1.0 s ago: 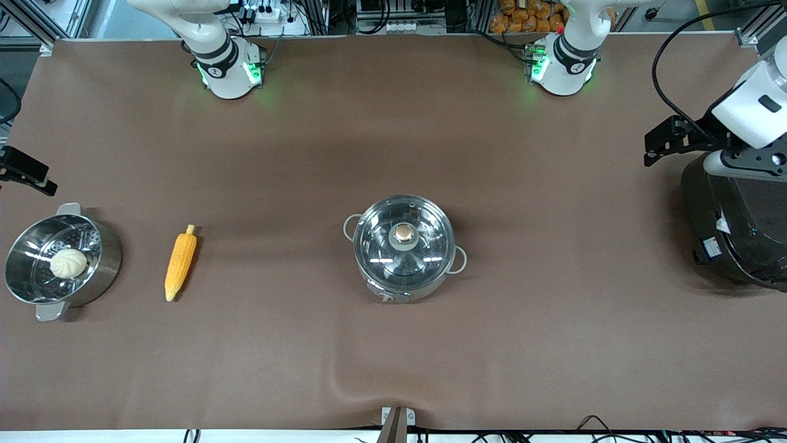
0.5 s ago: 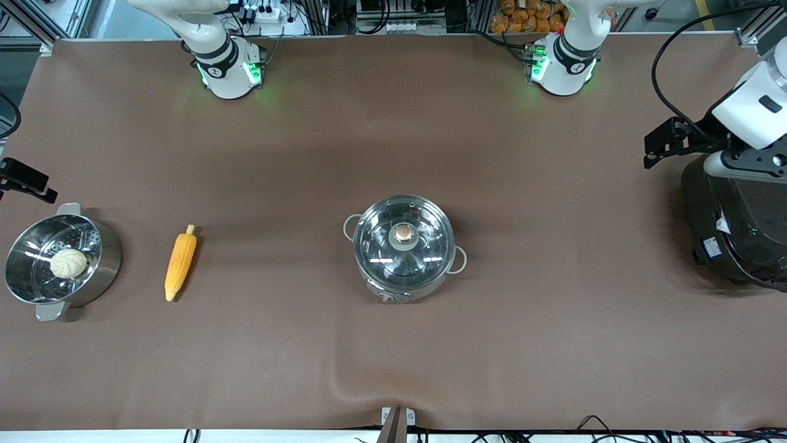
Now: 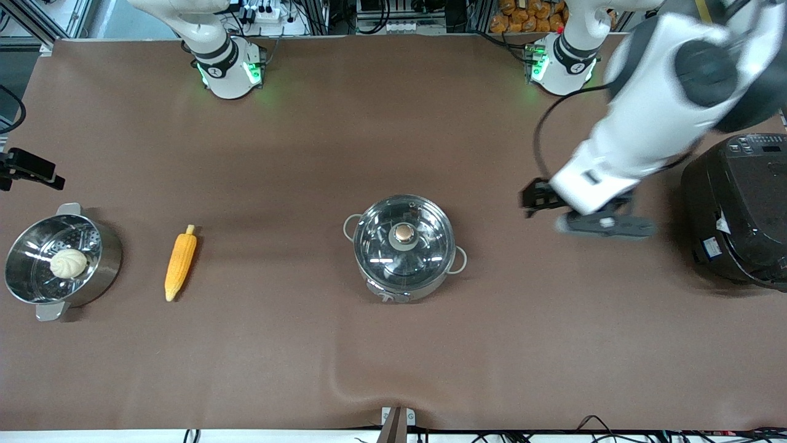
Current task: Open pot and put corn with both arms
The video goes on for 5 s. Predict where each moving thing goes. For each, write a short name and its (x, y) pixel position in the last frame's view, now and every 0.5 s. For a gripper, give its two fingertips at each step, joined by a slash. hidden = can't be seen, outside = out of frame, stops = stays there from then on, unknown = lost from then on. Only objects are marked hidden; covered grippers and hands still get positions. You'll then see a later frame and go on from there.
yellow corn cob: (181, 263) (181, 263) (181, 263) (180, 264) (178, 267) (206, 269) (262, 261) (344, 249) (393, 246) stops
glass pot lid: (403, 240) (403, 240) (403, 240) (403, 240) (403, 240) (438, 254) (516, 287) (554, 295) (552, 287) (546, 283) (544, 283)
robot's left gripper: (531, 215)/(579, 219) (442, 233)/(484, 236) (408, 239)/(447, 242) (387, 231)/(424, 234) (392, 235)/(413, 234) (392, 236)/(412, 235) (478, 277)/(498, 269) (562, 293)/(578, 281) (547, 287)/(562, 277) (541, 282)/(557, 272) (558, 291)/(588, 272)
robot's right gripper: (13, 186)/(62, 185) (74, 216)/(115, 215) (132, 234)/(166, 234) (159, 249)/(190, 248) (167, 257)/(183, 257) (168, 260)/(182, 258) (215, 254)/(229, 252) (352, 224)/(366, 223) (391, 233)/(403, 236) (378, 228)/(407, 235) (270, 249)/(307, 260)

